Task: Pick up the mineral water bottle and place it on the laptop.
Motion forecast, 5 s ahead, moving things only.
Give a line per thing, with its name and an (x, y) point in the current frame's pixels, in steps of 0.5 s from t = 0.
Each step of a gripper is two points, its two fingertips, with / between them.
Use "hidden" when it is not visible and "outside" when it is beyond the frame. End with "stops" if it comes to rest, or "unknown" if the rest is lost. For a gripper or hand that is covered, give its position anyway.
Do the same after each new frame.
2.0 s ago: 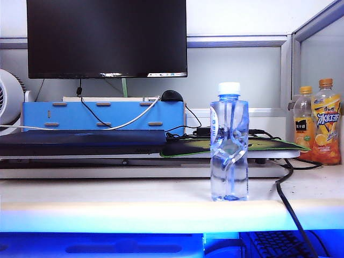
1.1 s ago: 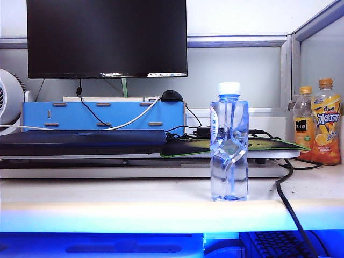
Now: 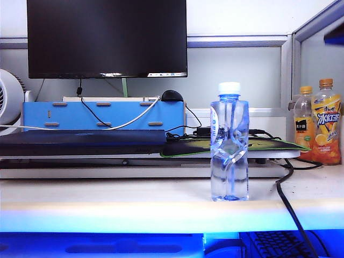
clear mineral water bottle with white cap: (230, 142) (230, 142) (230, 142) (227, 142) (222, 142) (216, 142) (194, 87) (149, 36) (128, 72) (123, 85) (120, 92)
robot's right gripper: (329, 36)/(330, 38) (319, 15)/(341, 66) (271, 78)/(308, 96) (232, 124)/(272, 119) (199, 140)/(236, 133) (201, 141)/(226, 136) (186, 92)/(201, 92) (137, 34)/(150, 37) (119, 72)/(132, 73) (115, 81)/(127, 83) (114, 89)/(126, 90)

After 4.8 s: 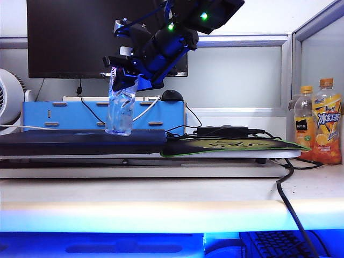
clear mineral water bottle with white cap: (122, 92) (118, 92) (115, 92) stops
robot's right gripper: (115, 88)/(127, 90) (97, 83)/(128, 84) (91, 57)/(123, 60) outside outside outside outside outside outside outside outside

